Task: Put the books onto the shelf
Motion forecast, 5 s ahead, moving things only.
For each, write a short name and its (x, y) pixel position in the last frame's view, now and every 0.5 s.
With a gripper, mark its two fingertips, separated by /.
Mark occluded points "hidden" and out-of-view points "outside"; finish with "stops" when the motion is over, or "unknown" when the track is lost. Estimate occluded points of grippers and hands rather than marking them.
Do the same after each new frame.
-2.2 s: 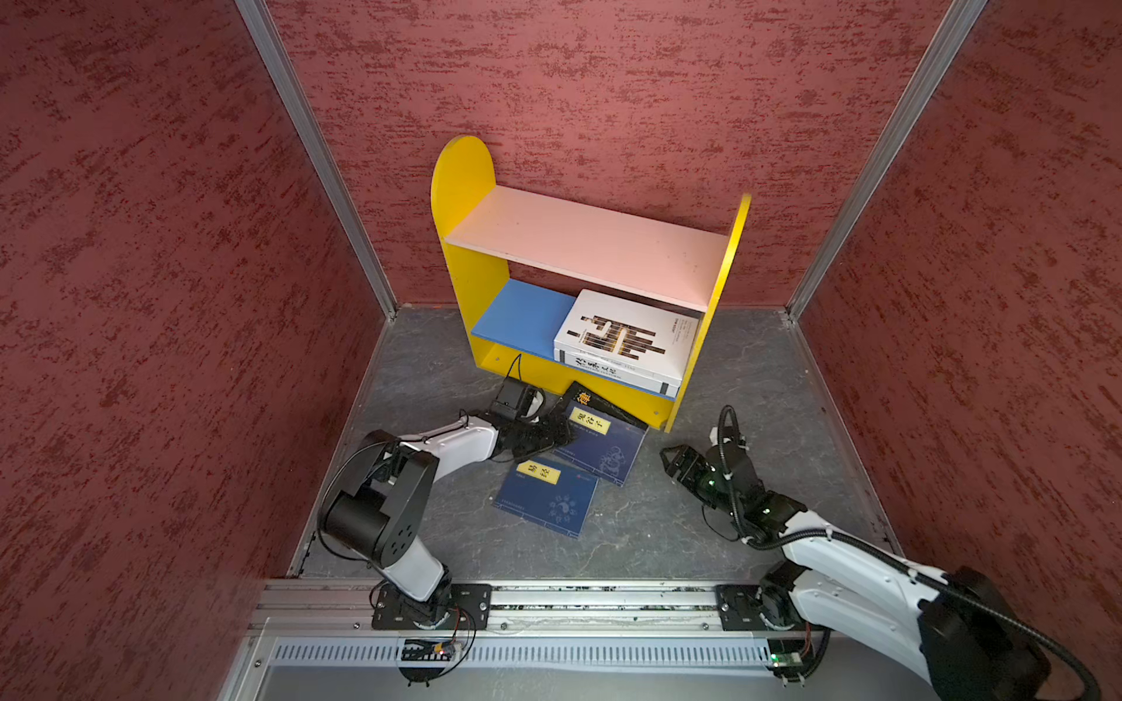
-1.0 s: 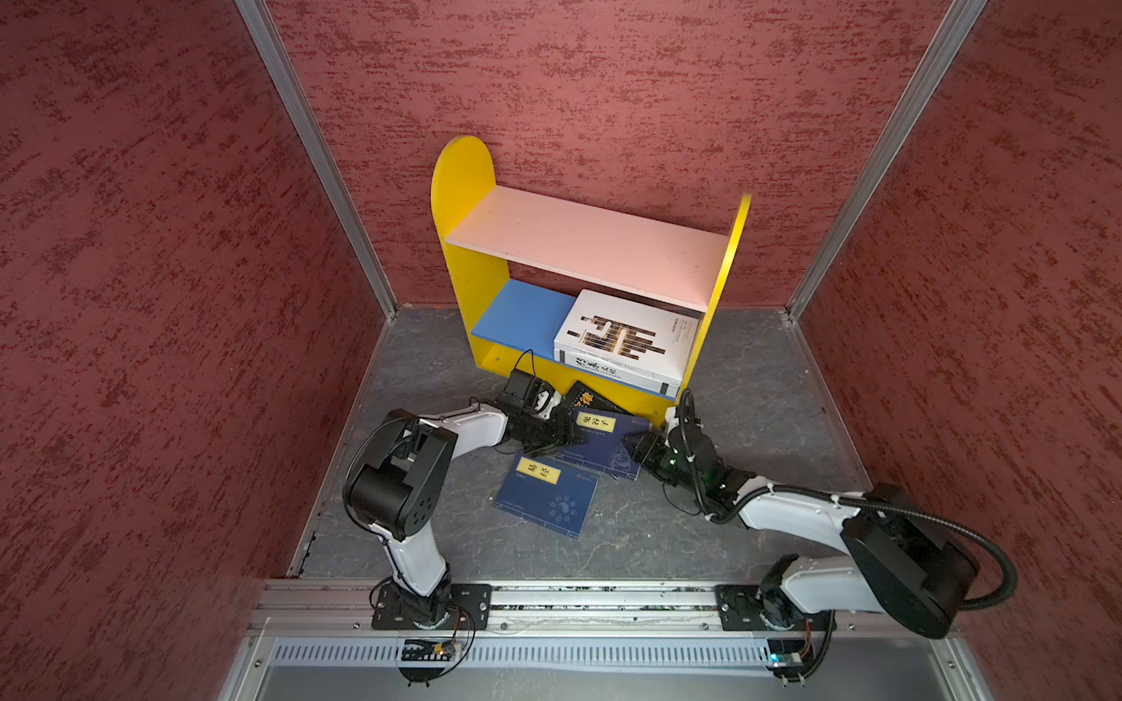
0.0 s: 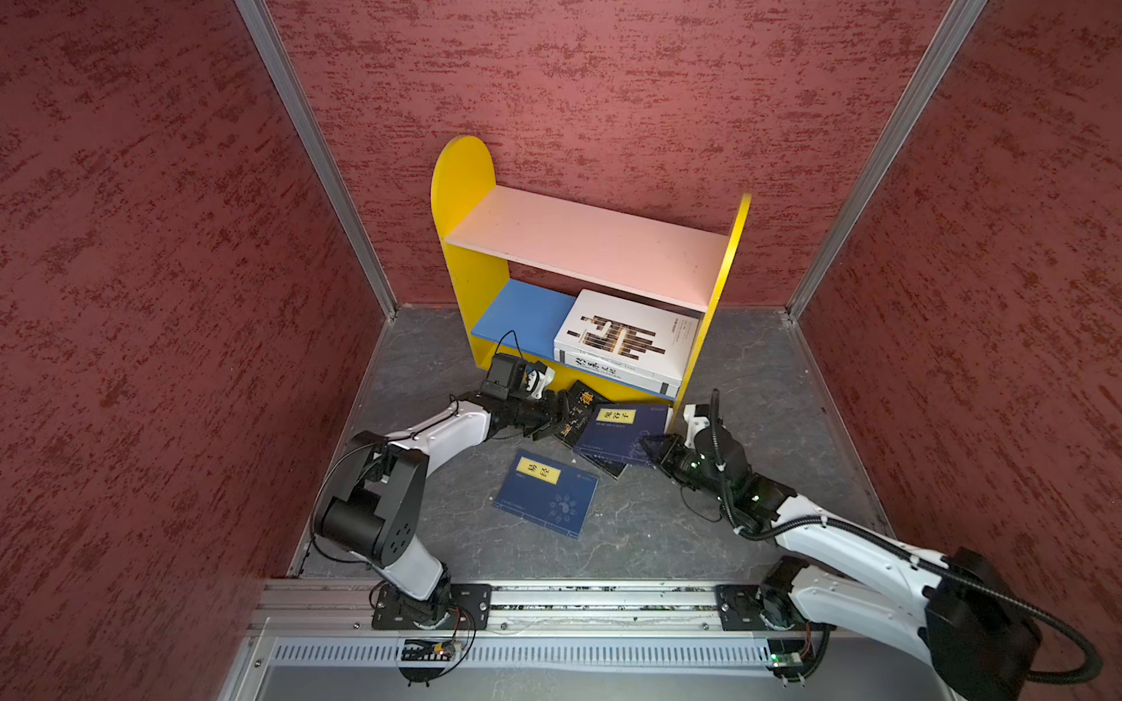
dark navy book with yellow label: (622, 431) (616, 417) (608, 379) (600, 351) (601, 345) (601, 345) (595, 330) (603, 324) (620, 320) (636, 323) (646, 327)
robot's left gripper: (566, 426)/(587, 413) (534, 404)/(554, 381) (527, 378)/(539, 355) (549, 377)/(556, 358) (552, 360)/(555, 352) (555, 346)/(556, 343) (554, 326)/(555, 324) (558, 320)/(559, 318) (569, 309)/(570, 308) (597, 313)/(597, 311) (608, 321)/(609, 319)
robot's right gripper: (641, 440)/(642, 442) (645, 430)/(646, 432) (630, 381)/(631, 382) (620, 361)/(622, 361) (622, 356)/(623, 357) (622, 353)/(634, 362) (672, 353)/(695, 368) (690, 362)/(718, 379) (695, 368)/(730, 386) (702, 367)/(735, 387) (682, 356)/(718, 378)

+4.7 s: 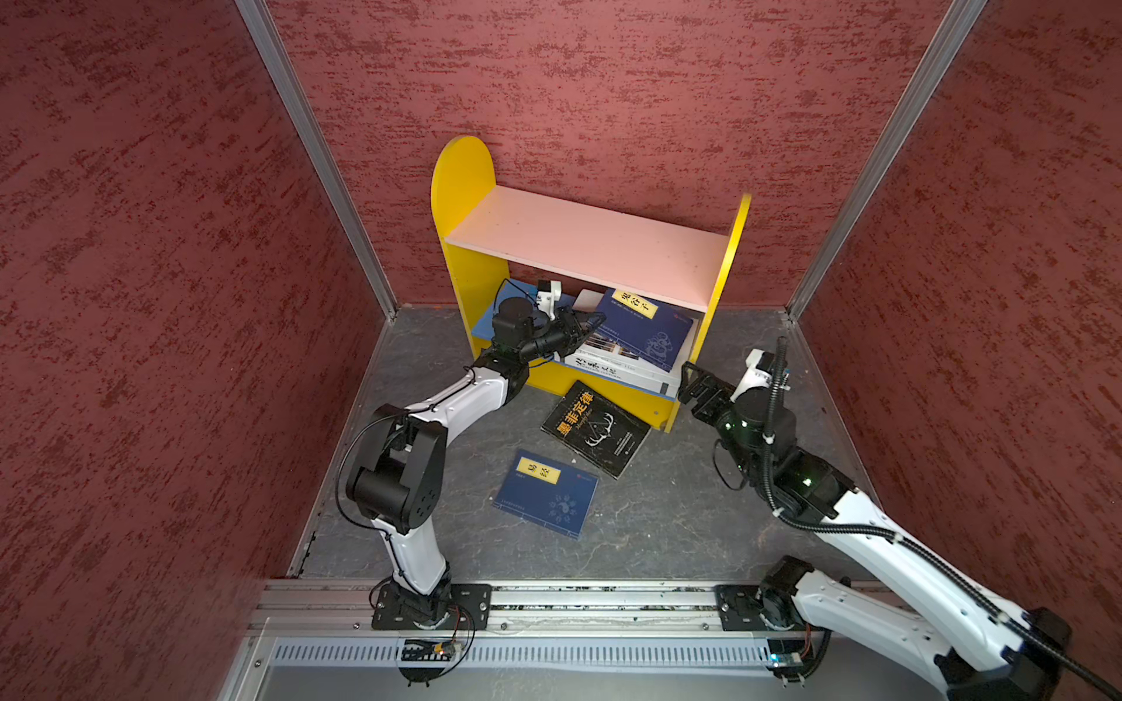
robot's left gripper: (603, 318)/(604, 316) (610, 322)/(611, 320) (610, 328)/(612, 326) (612, 332)/(614, 330) (609, 342)/(615, 335) (590, 336)/(606, 322) (594, 331)/(613, 317) (597, 333)/(618, 318) (601, 331)/(622, 317) (604, 328)/(625, 314) (590, 332)/(616, 317)
robot's right gripper: (687, 365)/(722, 385) (683, 352)/(717, 374) (671, 349)/(705, 370) (665, 350)/(701, 371) (665, 360)/(703, 378) (666, 361)/(704, 379) (663, 355)/(701, 372) (666, 340)/(703, 357) (663, 345)/(700, 362) (671, 356)/(709, 373) (667, 364)/(705, 379)

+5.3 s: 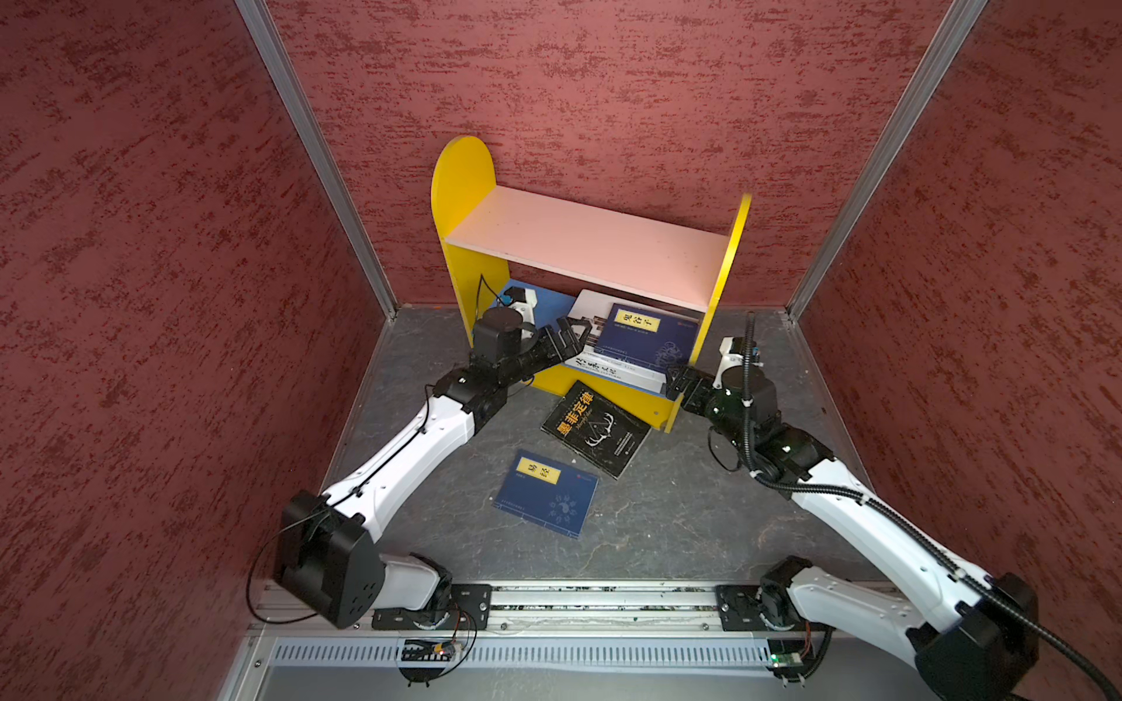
blue book with yellow label: (545, 492) (545, 492) (545, 492) (545, 492) (545, 492) (545, 492) (542, 494) (541, 484) (529, 476) (524, 474) (520, 455)
robot's left gripper: (557, 340)/(589, 325) (504, 435)/(535, 408) (490, 506)/(520, 469) (489, 537)/(512, 494) (506, 524)/(523, 481) (514, 525)/(528, 481) (515, 524)/(528, 483) (523, 504)/(539, 471) (531, 484)/(542, 466) (521, 484)/(525, 478) (517, 465)/(519, 461)
robot's right gripper: (668, 367)/(706, 381) (671, 397)/(707, 409) (669, 433)/(707, 440) (644, 455)/(681, 453) (593, 449)/(625, 434) (561, 475)/(585, 456) (556, 487)/(571, 473) (556, 470)/(562, 465) (546, 471)/(551, 467) (542, 472)/(553, 464) (539, 432)/(567, 419)

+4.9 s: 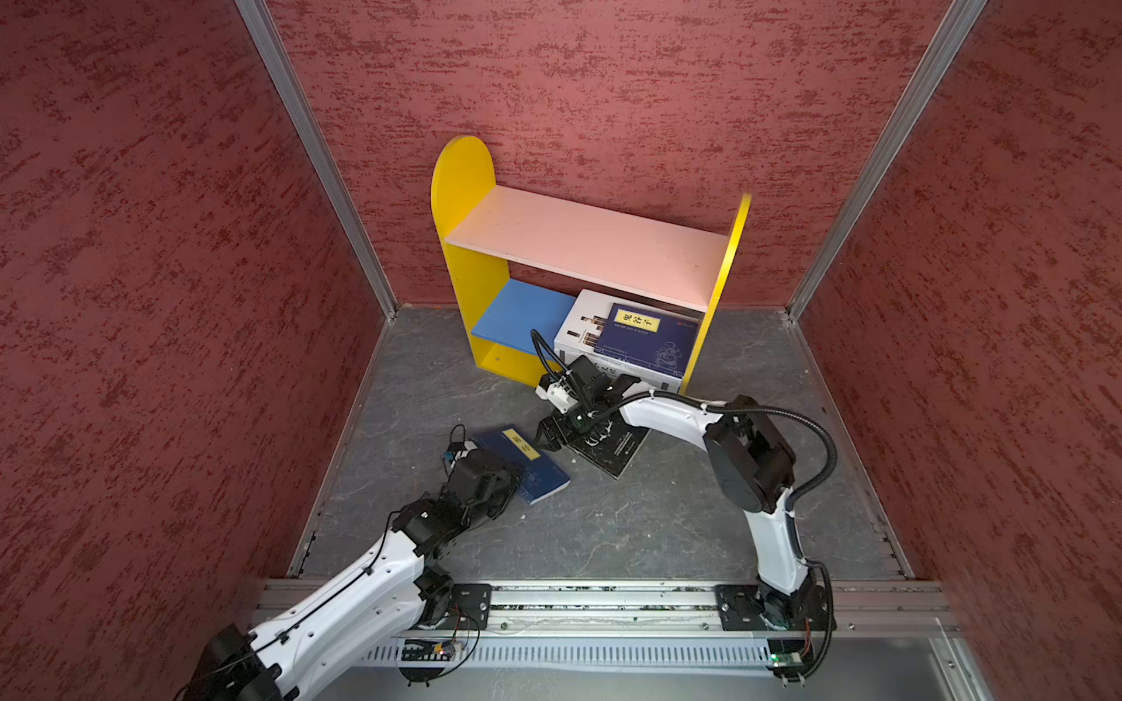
blue book with yellow label: (521, 463) (517, 423) (523, 377) (536, 340) (554, 330) (582, 319) (591, 314) (599, 311) (603, 313) (613, 324) (631, 340)
robot's left gripper: (520, 471)/(522, 467) (505, 436)/(506, 432) (523, 381)/(524, 378) (531, 348)/(532, 346) (547, 340)/(548, 338) (578, 324)/(579, 322) (586, 311)/(587, 309) (594, 314)/(595, 311) (596, 313)/(596, 310) (580, 323)/(585, 305) (557, 346)/(562, 327)
robot's right gripper: (538, 442)/(561, 430) (559, 397)/(592, 387) (595, 379)/(632, 376) (618, 386)/(653, 392) (658, 388)/(688, 402) (642, 363)/(663, 379) (620, 347)/(635, 359) (608, 335)/(614, 343) (614, 332)/(615, 334) (624, 347)/(624, 349) (649, 366)/(650, 367)

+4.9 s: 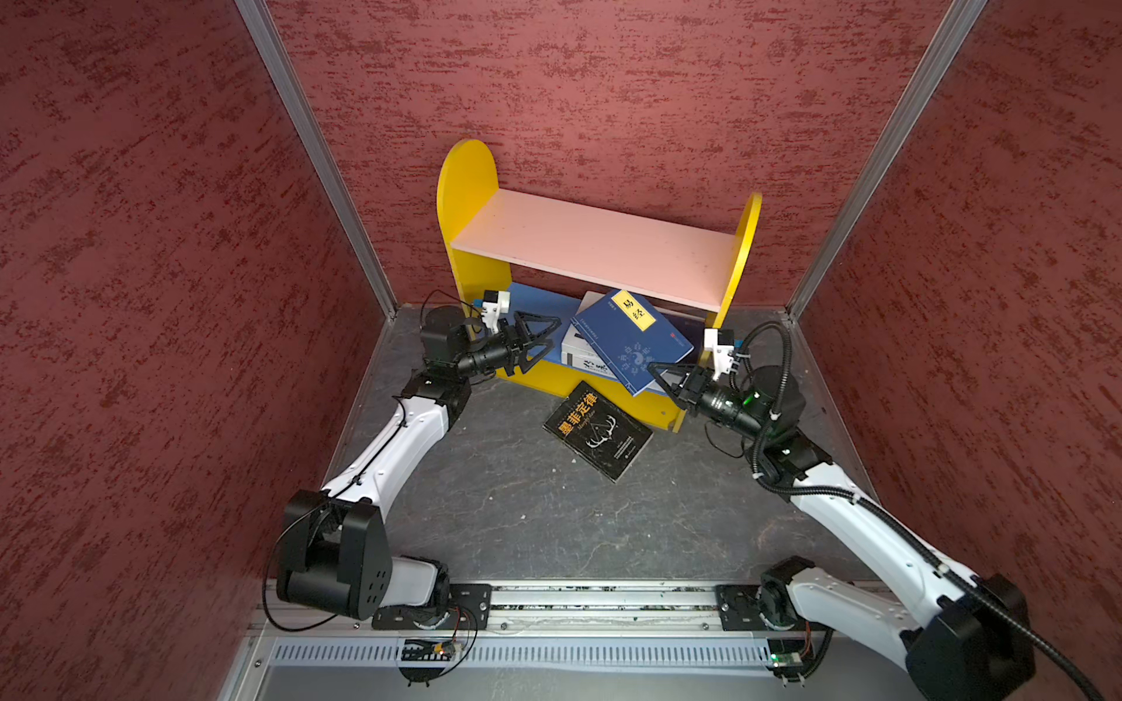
blue book with yellow label: (633, 338) (623, 349) (615, 358) (615, 350) (617, 332) (631, 326) (642, 327) (650, 329) stops
robot's left gripper: (553, 342)/(559, 322) (564, 342)/(568, 325) (579, 340)/(581, 332) (581, 335)/(581, 333) (578, 314)/(579, 311) (595, 303)/(596, 300) (611, 312)/(612, 310) (615, 316)/(617, 313) (622, 323)/(624, 320) stops
robot's right gripper: (650, 365)/(650, 366) (644, 374)/(644, 375) (640, 383)/(640, 385) (642, 373)/(645, 380) (684, 353)/(697, 368) (689, 352)/(720, 366) (677, 347)/(717, 359) stops

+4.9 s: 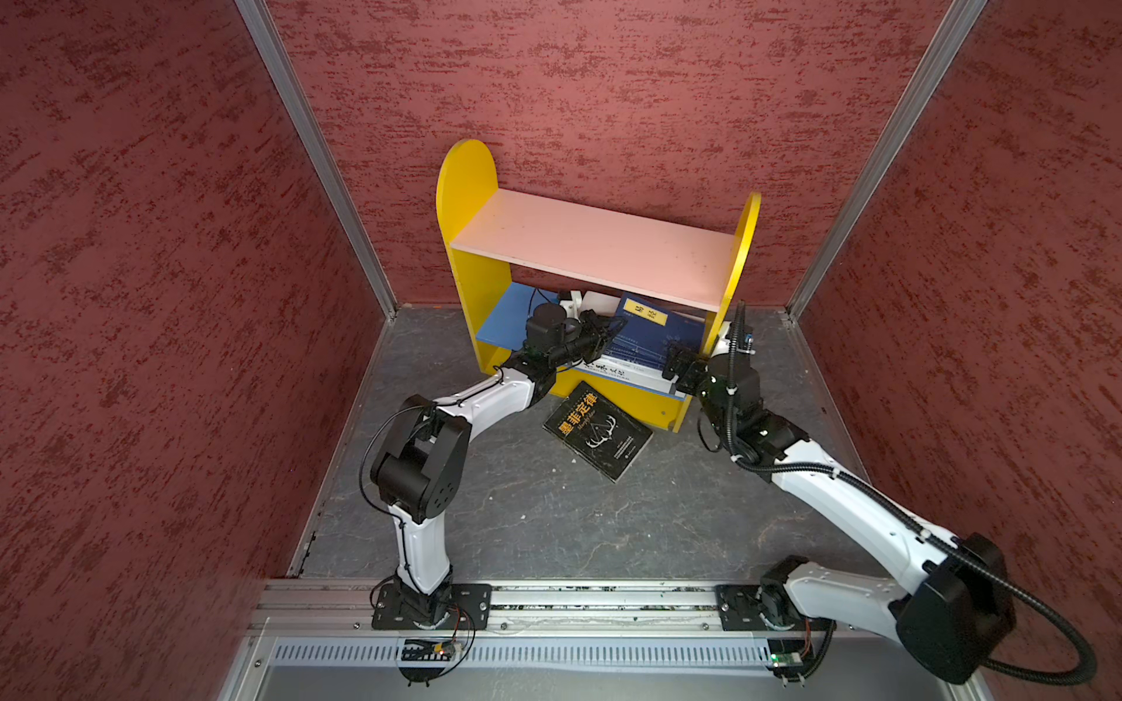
robot's left gripper: (625, 324)/(626, 321) (624, 326)/(626, 323) (623, 328)/(624, 325) (624, 329)/(625, 326) (622, 332)/(624, 329) (619, 337)/(630, 324) (602, 334)/(621, 319) stops

